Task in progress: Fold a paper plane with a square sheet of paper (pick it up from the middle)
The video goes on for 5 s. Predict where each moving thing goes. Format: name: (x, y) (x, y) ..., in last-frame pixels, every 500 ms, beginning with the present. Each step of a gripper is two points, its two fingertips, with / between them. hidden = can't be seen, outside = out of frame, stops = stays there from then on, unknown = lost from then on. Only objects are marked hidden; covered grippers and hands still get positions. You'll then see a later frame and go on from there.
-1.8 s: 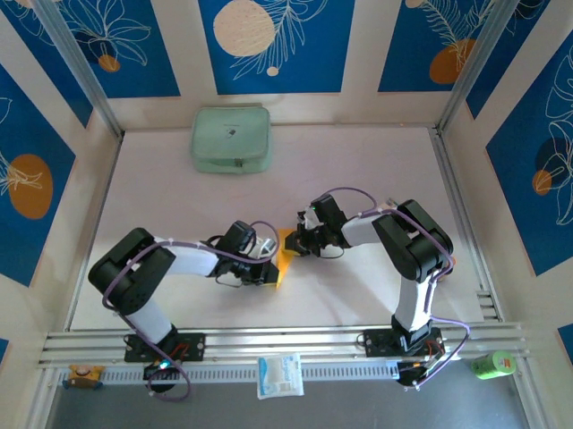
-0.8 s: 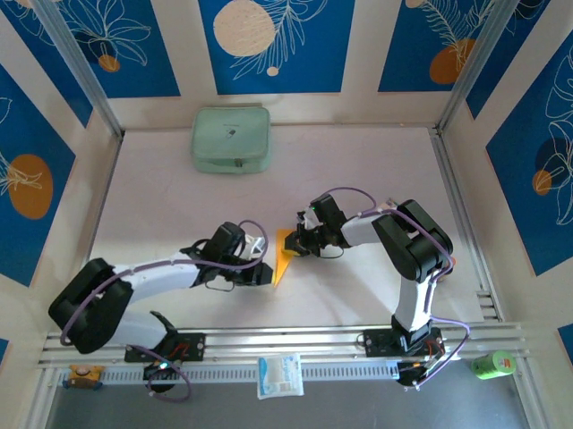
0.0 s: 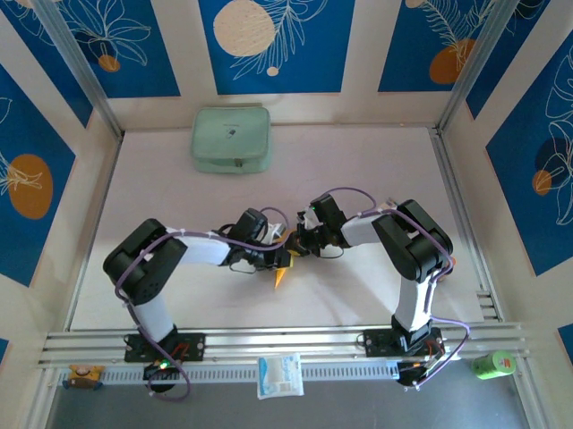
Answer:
orange paper plane: (284, 252) (284, 253) (284, 253) (284, 252) (285, 253) (287, 255) (291, 260) stops
robot's left gripper: (292, 265)/(292, 265) (286, 274)/(287, 274) (279, 287)/(280, 288) (269, 292)/(270, 293) (285, 265)/(286, 265) (285, 266)/(286, 266) (287, 276)/(288, 276) stops
robot's right gripper: (285, 249)/(285, 249) (285, 249)/(285, 249) (285, 249)/(285, 250) (284, 250)/(285, 250) (285, 251)/(286, 251) (287, 250)/(288, 251) (308, 240)/(309, 241) (293, 265)/(295, 266) (303, 257)/(304, 257) (315, 249)/(316, 249) (316, 239)/(317, 240)

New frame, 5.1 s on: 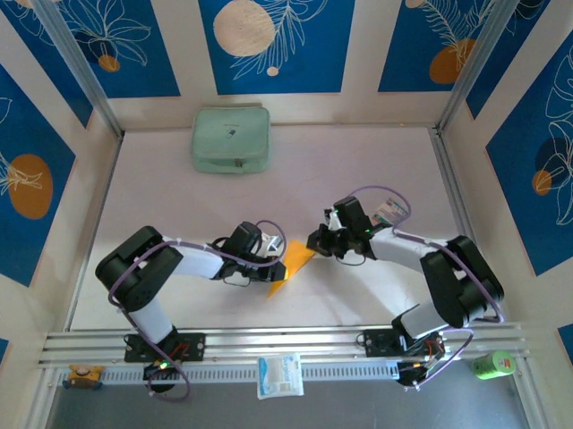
robot's left gripper: (286, 277)/(286, 277) (283, 277)/(284, 277) (297, 271)/(298, 271) (292, 276)/(292, 276) (279, 286)/(279, 286) (275, 274)/(276, 274) (282, 277)/(282, 277) stops
robot's right gripper: (308, 245)/(309, 246) (304, 257)/(305, 257) (305, 257)/(305, 257) (304, 257)/(305, 257) (304, 257)/(304, 257) (305, 255)/(305, 255) (304, 253)/(305, 253) (291, 268)/(291, 268) (302, 255)/(303, 255) (320, 241)/(321, 242) (327, 232)/(328, 233)

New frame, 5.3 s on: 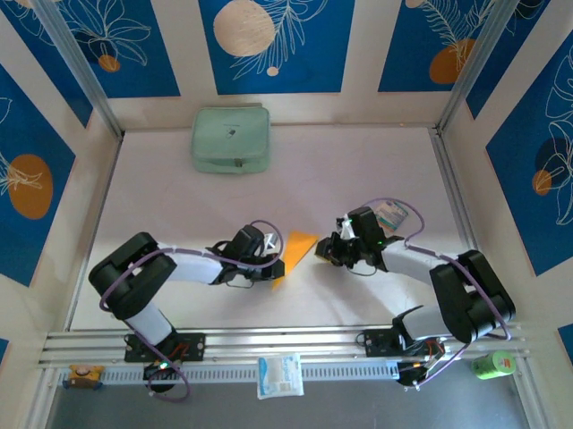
robot's left gripper: (285, 272)/(285, 272) (282, 264)/(286, 264) (275, 263)/(281, 263) (279, 267)/(284, 267) (279, 267)/(283, 267) (281, 267)/(286, 267) (285, 268)/(290, 268) stops
robot's right gripper: (316, 252)/(319, 254) (311, 261)/(315, 264) (305, 263)/(309, 265) (302, 263)/(306, 265) stops

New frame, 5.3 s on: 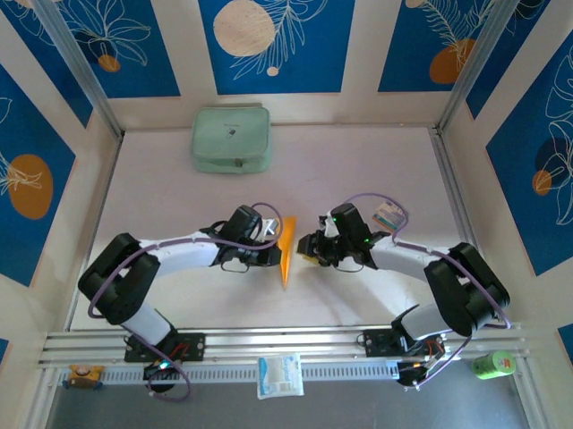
robot's right gripper: (297, 251)/(305, 256) (288, 243)/(297, 248) (296, 255)/(299, 257) stops

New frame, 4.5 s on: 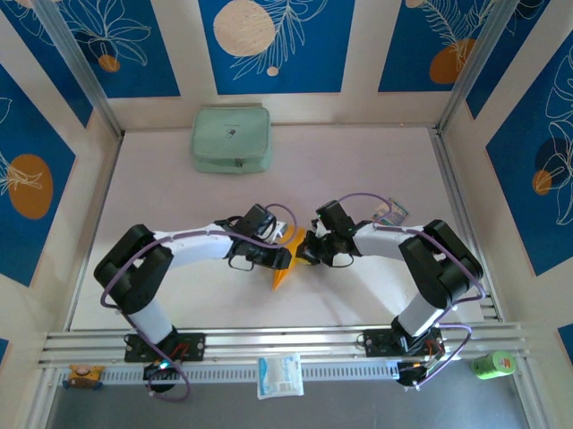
orange paper plane: (288, 252) (288, 252) (288, 252) (288, 252) (288, 252) (288, 252) (288, 252) (287, 251) (274, 245) stops
robot's left gripper: (275, 261)/(288, 264) (276, 253)/(289, 256) (277, 255)/(290, 259) (277, 257)/(290, 260) (280, 259)/(291, 263) (280, 264)/(291, 267) (281, 264)/(289, 266) (283, 263)/(284, 264) (269, 252)/(270, 252) stops
robot's right gripper: (298, 257)/(298, 257) (298, 257)/(298, 257) (298, 257)/(299, 257) (298, 257)/(299, 257) (299, 257)/(299, 257) (299, 258)/(299, 258) (299, 257)/(299, 258) (300, 254)/(302, 256) (311, 250)/(316, 254) stops

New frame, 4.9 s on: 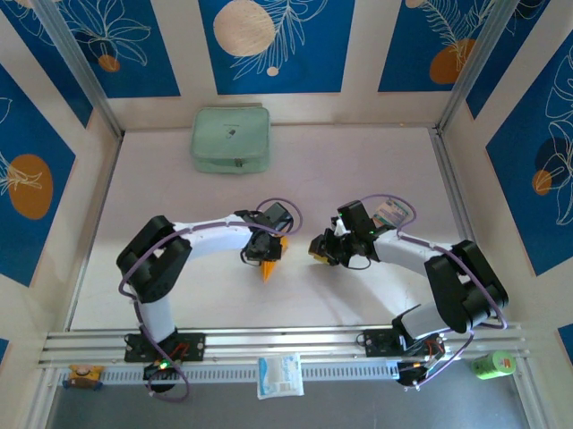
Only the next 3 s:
robot's left gripper: (265, 256)/(271, 256) (265, 256)/(277, 256) (263, 256)/(277, 256) (263, 249)/(278, 248) (209, 224)/(243, 225) (162, 214)/(195, 213) (169, 214)/(200, 216)
robot's right gripper: (311, 252)/(316, 256) (311, 252)/(316, 256) (313, 249)/(318, 253) (324, 245)/(329, 249) (360, 207)/(380, 209) (374, 203)/(391, 204) (361, 202)/(390, 201)

